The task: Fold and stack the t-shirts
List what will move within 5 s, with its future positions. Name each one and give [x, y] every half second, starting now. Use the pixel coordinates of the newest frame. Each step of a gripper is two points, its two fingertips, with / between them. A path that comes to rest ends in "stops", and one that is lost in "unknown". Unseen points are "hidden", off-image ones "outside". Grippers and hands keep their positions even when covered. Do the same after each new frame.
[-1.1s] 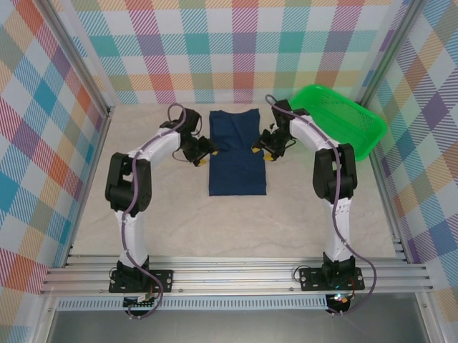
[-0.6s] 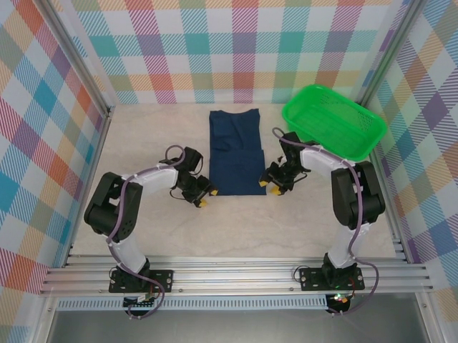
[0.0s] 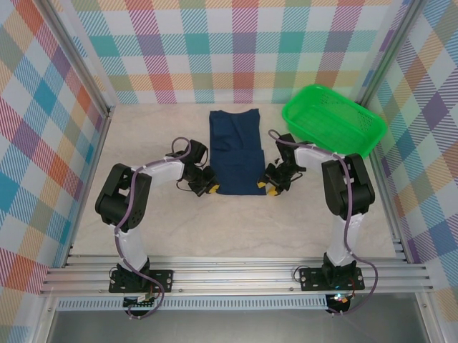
navy t-shirt with cartoon print: [236, 153] [236, 153] [236, 165] [236, 180] [237, 184] [237, 181] [238, 177] [238, 176] [226, 173] [198, 165] [181, 160]
robot's left gripper: [216, 188]/[216, 188] [215, 190]/[215, 190] [210, 223]/[210, 223] [211, 216]/[211, 216] [208, 190]/[208, 190] [207, 162]/[207, 162] [201, 164]/[209, 156] [234, 183]/[240, 175] [209, 184]/[214, 175] [166, 167]/[171, 159] [177, 167]/[186, 151]
robot's right gripper: [260, 187]/[267, 192] [260, 190]/[260, 190] [262, 218]/[262, 218] [263, 216]/[263, 216] [264, 183]/[265, 183] [254, 150]/[254, 150] [258, 146]/[267, 153] [260, 168]/[266, 172] [248, 172]/[252, 174] [207, 160]/[211, 164] [226, 152]/[233, 159]

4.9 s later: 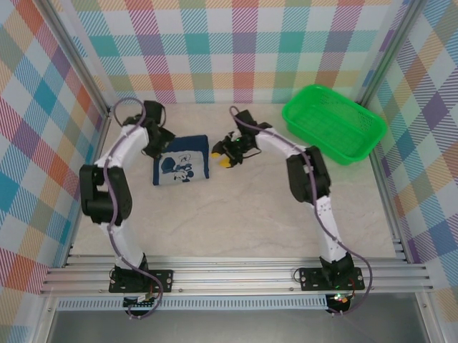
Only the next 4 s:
navy t-shirt with cartoon print: [181, 160] [181, 160] [180, 159] [167, 148] [154, 138] [140, 128] stops
robot's left gripper: [161, 155]/[170, 143] [198, 181]/[198, 164] [197, 175]/[196, 162] [165, 155]/[164, 145] [153, 143]/[154, 134] [145, 147]/[150, 125] [116, 160]/[135, 138] [126, 188]/[151, 180] [137, 179]/[161, 174]
robot's right gripper: [213, 156]/[220, 163] [257, 153]/[264, 161] [263, 165]/[269, 172] [265, 167]/[271, 174] [265, 169]/[272, 176] [269, 157]/[282, 169] [303, 144]/[329, 152] [305, 183]/[330, 185] [307, 168]/[331, 170]

